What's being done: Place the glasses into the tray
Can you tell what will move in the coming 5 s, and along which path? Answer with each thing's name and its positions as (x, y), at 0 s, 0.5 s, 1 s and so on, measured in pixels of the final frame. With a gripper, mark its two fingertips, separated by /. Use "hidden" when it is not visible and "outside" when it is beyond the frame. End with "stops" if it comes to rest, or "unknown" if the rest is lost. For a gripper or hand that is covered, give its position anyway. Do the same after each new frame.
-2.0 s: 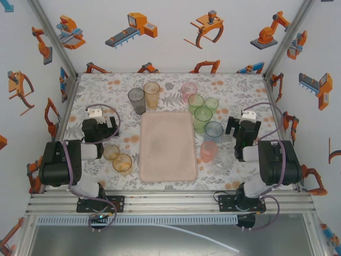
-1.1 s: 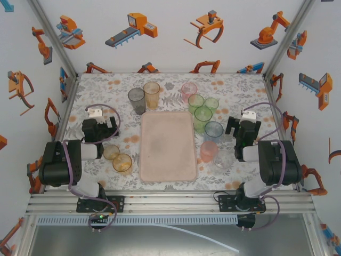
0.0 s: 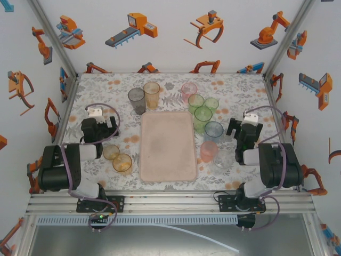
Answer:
robot's left gripper: (98, 121)/(115, 120) (96, 114)/(114, 113) (94, 109)/(113, 108) (99, 103)/(117, 105) (106, 90)/(124, 93) (119, 84)/(135, 87) (123, 83)/(137, 86) (125, 85)/(137, 87) (128, 86)/(137, 88) (130, 87)/(137, 89) (131, 89)/(135, 89)
robot's right gripper: (236, 121)/(255, 126) (240, 118)/(259, 123) (249, 112)/(268, 121) (259, 90)/(277, 104) (241, 107)/(258, 116) (226, 119)/(242, 123) (225, 122)/(240, 126) (226, 122)/(242, 126) stops

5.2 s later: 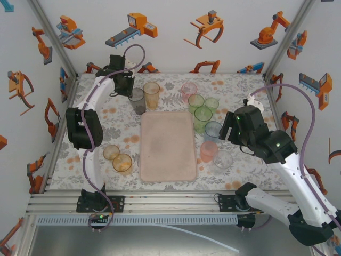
tall smoky grey glass: (137, 101) (136, 101) (134, 100) (131, 100) (138, 108) (149, 120) (150, 118) (148, 115) stops
robot's left gripper: (131, 89)/(134, 89) (131, 89)/(133, 90) (128, 89)/(130, 89) (124, 87)/(126, 88) (131, 89)/(134, 90) (148, 109)/(150, 111) (147, 104)/(149, 106) (145, 101)/(147, 102) (145, 102)/(146, 103) (143, 99)/(147, 101) (141, 97)/(147, 100)

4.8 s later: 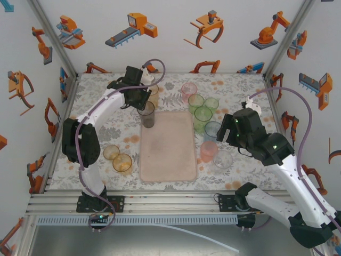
tall amber glass: (151, 95) (151, 95) (151, 95) (151, 95) (151, 95) (151, 95) (151, 95) (151, 95) (155, 93) (160, 96) (167, 105)
robot's left gripper: (142, 98)/(148, 101) (137, 89)/(147, 94) (137, 70)/(152, 77) (140, 74)/(152, 80) (142, 78)/(153, 82) (143, 81)/(151, 84) (145, 83)/(149, 85) (147, 82)/(148, 83) (147, 78)/(149, 78) (162, 77)/(163, 78) (165, 90)/(167, 91)
robot's right gripper: (224, 125)/(240, 129) (223, 125)/(239, 129) (226, 126)/(241, 130) (229, 130)/(245, 134) (231, 131)/(247, 135) (230, 131)/(246, 136) (229, 131)/(245, 136) (229, 131)/(245, 136) (228, 130)/(244, 135) (229, 131)/(245, 135) (231, 131)/(247, 136)

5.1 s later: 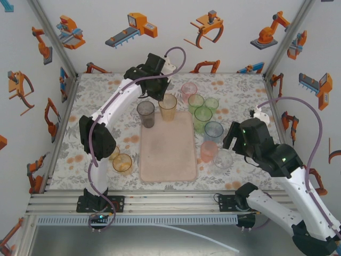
robot's left gripper: (165, 92)/(167, 93) (166, 98)/(167, 99) (167, 96)/(169, 97) (167, 97)/(169, 98) (167, 97)/(169, 98) (165, 96)/(170, 99) (162, 92)/(171, 98) (154, 72)/(170, 84) (141, 101)/(155, 117) (136, 110)/(149, 126) (134, 108)/(148, 123)
robot's right gripper: (231, 132)/(247, 136) (231, 132)/(247, 137) (232, 133)/(248, 137) (232, 133)/(248, 137) (232, 133)/(248, 137) (232, 133)/(248, 138) (232, 133)/(248, 138) (238, 141)/(254, 145) (234, 147)/(248, 151) (232, 155)/(242, 158) (234, 155)/(240, 157)

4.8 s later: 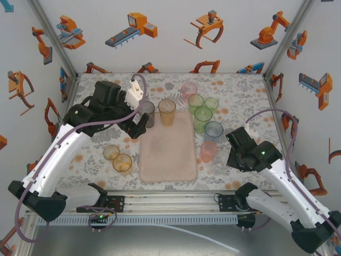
tall clear glass: (222, 162) (222, 162) (221, 163) (221, 163) (222, 163) (223, 162) (221, 160) (214, 157) (193, 138) (180, 114) (183, 108)
robot's left gripper: (134, 108)/(149, 123) (134, 108)/(149, 123) (135, 108)/(149, 123) (137, 108)/(150, 123) (137, 104)/(152, 118) (138, 104)/(152, 118) (138, 103)/(152, 117) (137, 103)/(151, 117) (133, 101)/(148, 114) (121, 104)/(138, 116) (122, 107)/(138, 119)
robot's right gripper: (234, 155)/(241, 157) (235, 155)/(239, 156) (236, 155)/(239, 156) (238, 155)/(238, 155) (238, 154)/(238, 154) (239, 153)/(239, 153) (236, 150)/(236, 150) (229, 146)/(229, 146) (207, 124)/(207, 124) (192, 100)/(192, 100) (196, 95)/(196, 95)

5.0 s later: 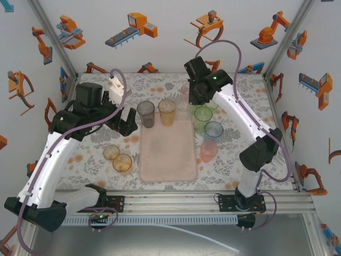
robot's left gripper: (122, 107)/(138, 119) (123, 106)/(139, 118) (123, 107)/(139, 118) (123, 107)/(139, 118) (122, 107)/(138, 118) (121, 107)/(138, 118) (122, 108)/(138, 118) (123, 108)/(139, 118) (122, 106)/(138, 117) (123, 112)/(137, 126) (124, 120)/(137, 133)
robot's right gripper: (196, 95)/(196, 95) (195, 97)/(195, 97) (196, 97)/(196, 97) (197, 97)/(197, 97) (196, 99)/(196, 99) (196, 99)/(197, 99) (195, 99)/(198, 99) (194, 97)/(200, 97) (200, 86)/(206, 87) (221, 114)/(228, 115) (223, 124)/(230, 125)

